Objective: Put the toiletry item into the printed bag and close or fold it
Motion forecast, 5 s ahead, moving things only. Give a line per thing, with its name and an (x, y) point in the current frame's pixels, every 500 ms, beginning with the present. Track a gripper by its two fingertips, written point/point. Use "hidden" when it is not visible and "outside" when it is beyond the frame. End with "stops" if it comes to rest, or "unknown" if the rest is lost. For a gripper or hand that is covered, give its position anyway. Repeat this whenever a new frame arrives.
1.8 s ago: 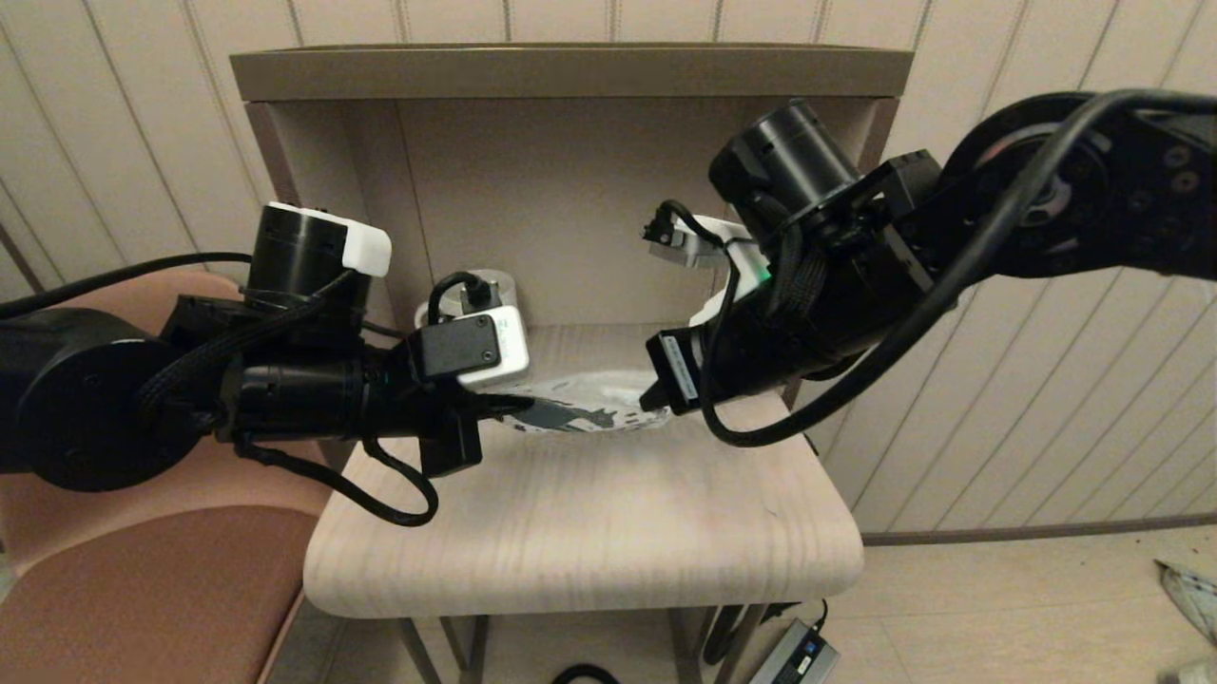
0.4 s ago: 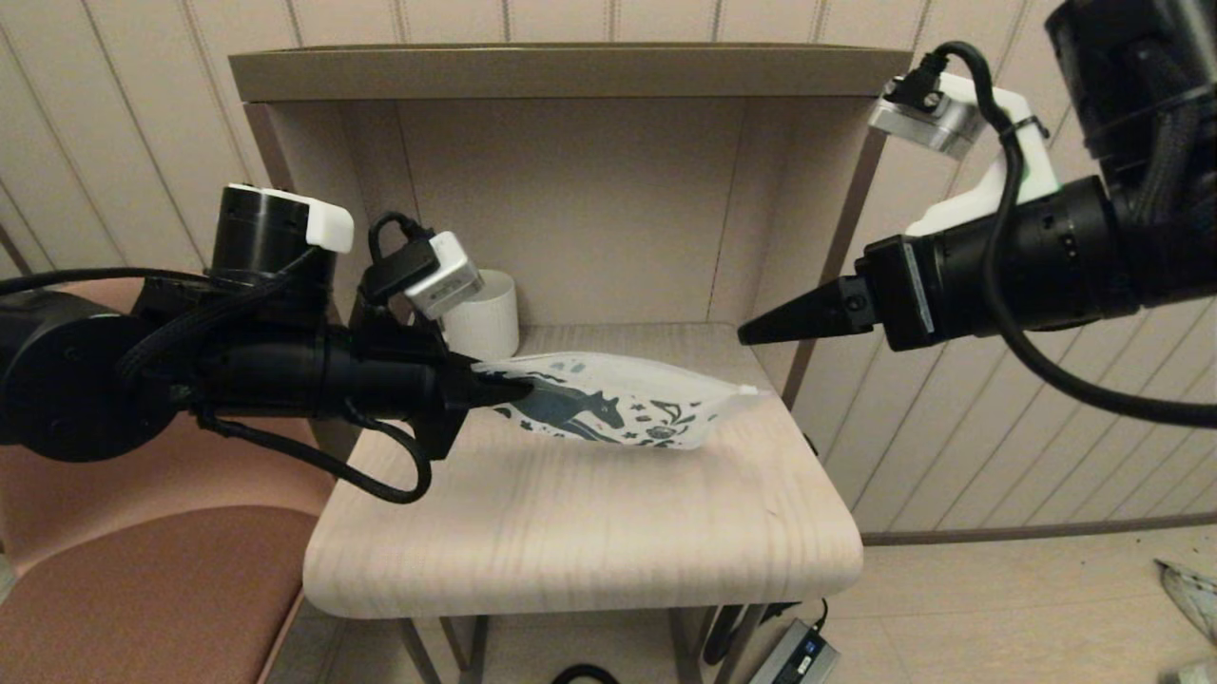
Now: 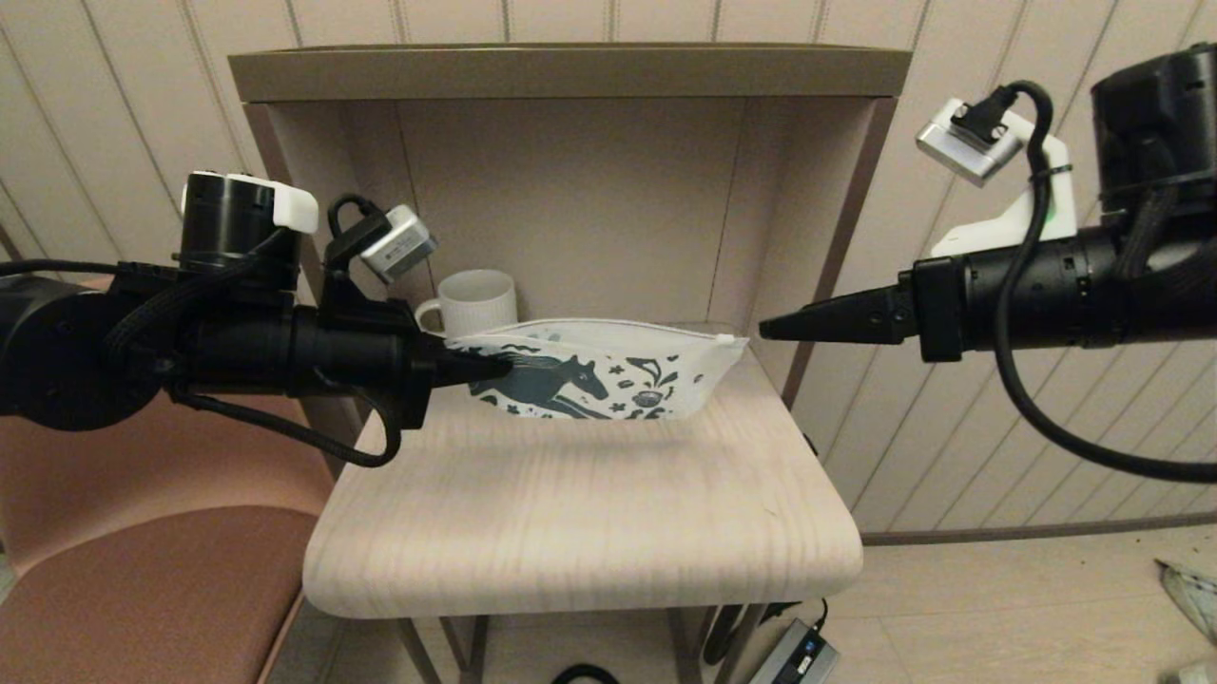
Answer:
white horse-print zip bag: (593, 371) (593, 340) (587, 324) (596, 332) (599, 336) (603, 342) (607, 351) (611, 361) (615, 370) (618, 374) (619, 380)
small white zipper slider: (724, 338) (723, 294) (713, 261) (727, 269) (728, 272) (730, 281) (732, 284) (733, 287) (735, 291) (740, 299) (742, 308)
robot's left gripper: (508, 359)/(509, 360) (510, 337)/(510, 338) (503, 326)/(504, 327) (507, 333)/(508, 333) (509, 338)/(510, 339) (511, 343)/(511, 344) (517, 353)/(518, 354) (523, 373)/(523, 374) (528, 381)/(528, 382) stops
robot's right gripper: (760, 335)/(802, 319) (798, 387)/(794, 351) (778, 365)/(779, 355) (765, 362)/(768, 339) (748, 355)/(753, 320) (719, 365)/(726, 321) (704, 412)/(706, 352) (713, 411)/(712, 345) (702, 411)/(701, 343) (692, 415)/(692, 348) (689, 386)/(690, 367)

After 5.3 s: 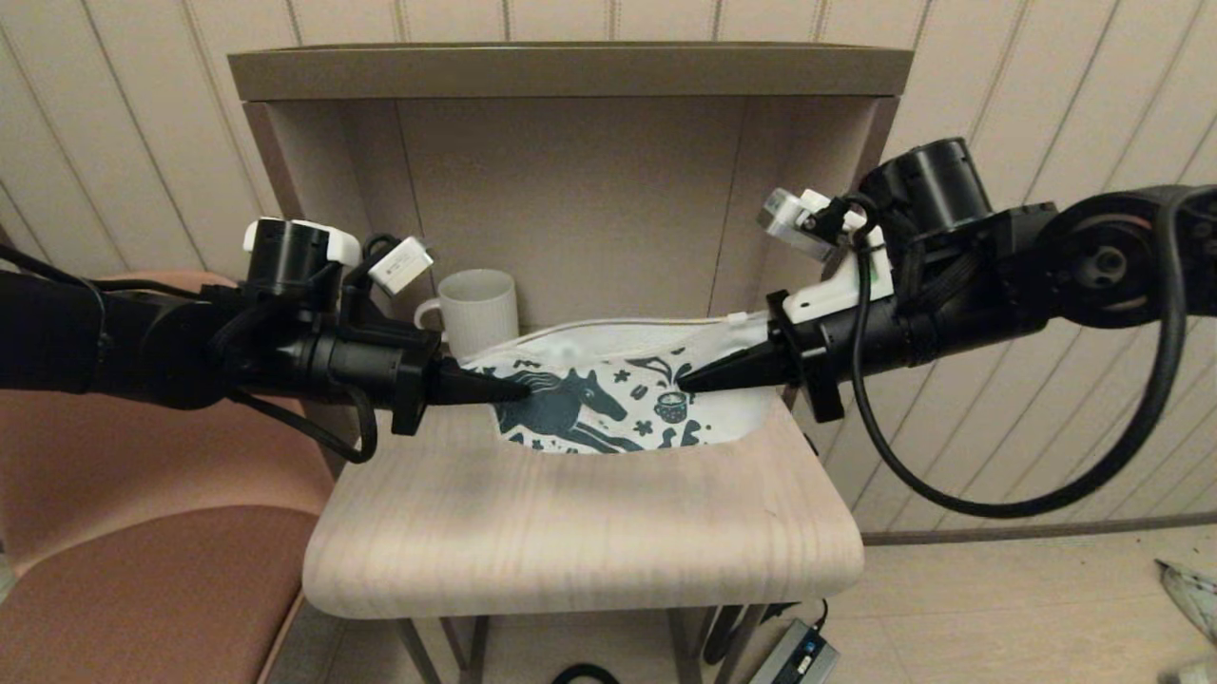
white horse-print zip bag: (616, 386) (613, 390) (603, 400) (571, 416) (529, 435) (511, 440) (502, 438) (488, 441) (487, 435) stops
small white zipper slider: (736, 317) (729, 320) (719, 328) (684, 342) (637, 358) (619, 362) (608, 360) (593, 362) stops
robot's left gripper: (528, 386)/(529, 387) (528, 384)/(530, 393) (507, 344)/(512, 375) (523, 317)/(529, 356) (552, 313)/(560, 356) (575, 318)/(585, 364) (586, 328)/(597, 376) (588, 328)/(599, 373) (590, 330)/(602, 377) (594, 342)/(601, 374) (598, 357)/(599, 359)
robot's right gripper: (680, 387)/(680, 385) (676, 391)/(676, 389) (676, 395)/(676, 393) (633, 415)/(634, 412) (586, 435)/(586, 433) (572, 442)/(572, 439) (560, 438)/(560, 435) (547, 438)/(547, 436) stops

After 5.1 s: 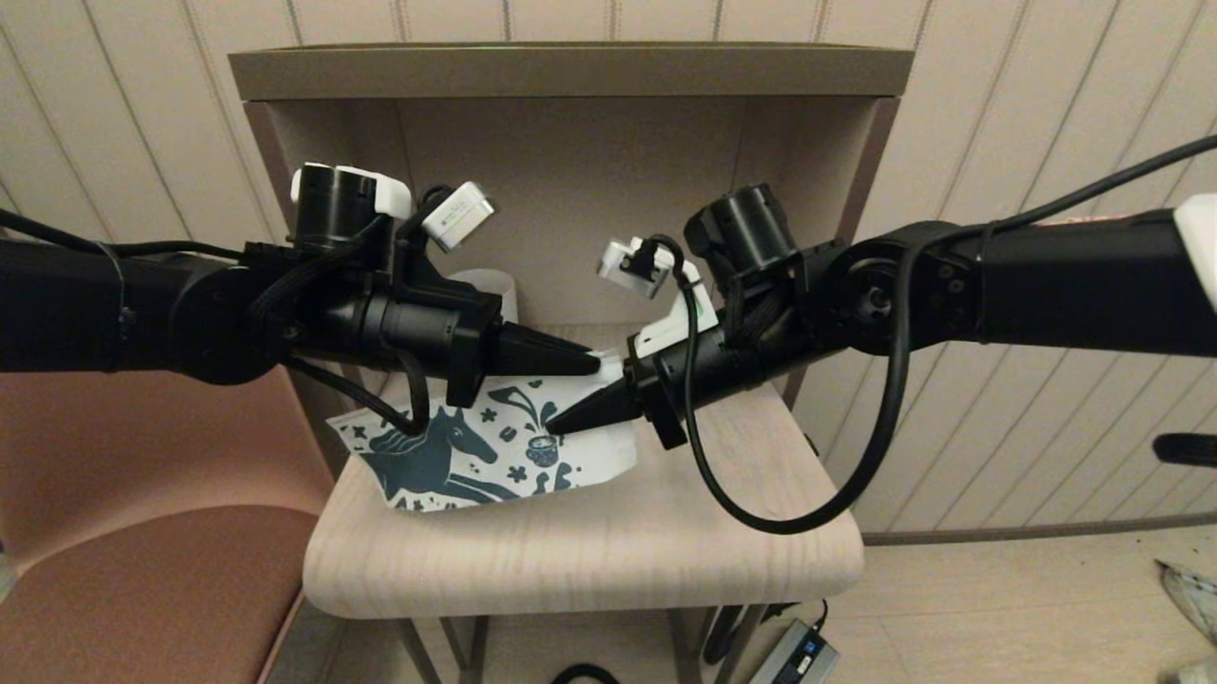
white horse-print zip bag: (487, 429) (505, 433) (549, 425) (558, 422) (555, 428) (561, 420) (586, 406) (608, 422) (612, 452) stops
small white zipper slider: (595, 353) (601, 359) (605, 363) (593, 360) (586, 358) (575, 350) (553, 337) (538, 329) hidden (434, 410) (434, 410)
robot's left gripper: (598, 357)/(599, 359) (599, 362)/(599, 364) (592, 362)/(593, 364) (584, 362)/(584, 364) (588, 361)/(589, 363) (587, 361)/(588, 364) (548, 330)/(549, 332) (540, 329)/(546, 342) (538, 325)/(553, 353) (510, 325)/(525, 347) (394, 336)/(395, 337)
robot's right gripper: (546, 432)/(547, 430) (563, 424)/(564, 422) (605, 405)/(605, 403) (615, 397)/(615, 395) (593, 428)/(593, 425) (594, 427)/(594, 425) (638, 392)/(638, 390) (644, 400)/(655, 378) (674, 384)/(693, 355) (716, 366)/(729, 343) (823, 355)/(824, 353)

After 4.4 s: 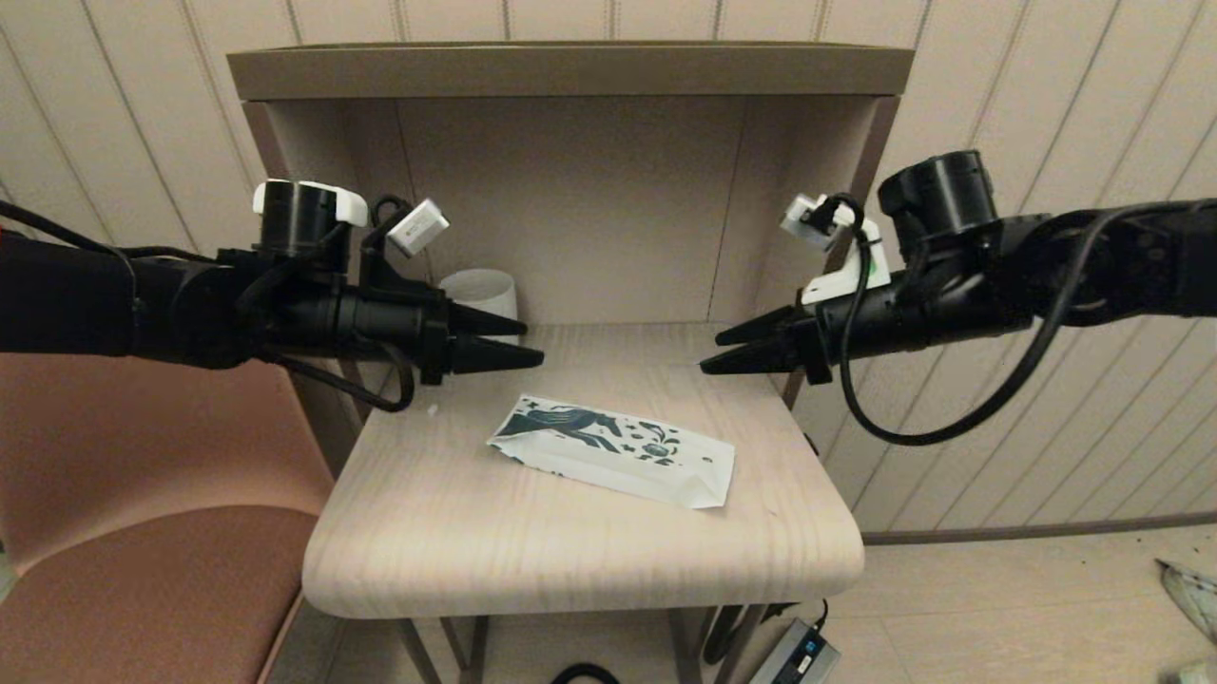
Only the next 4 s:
robot's left gripper: (522, 324)/(538, 350) (429, 333)/(430, 334) (145, 412)/(147, 413) outside outside outside outside outside outside
robot's right gripper: (704, 368)/(720, 342) (792, 358)/(793, 356) (1069, 434)/(1071, 432) outside outside outside outside stops

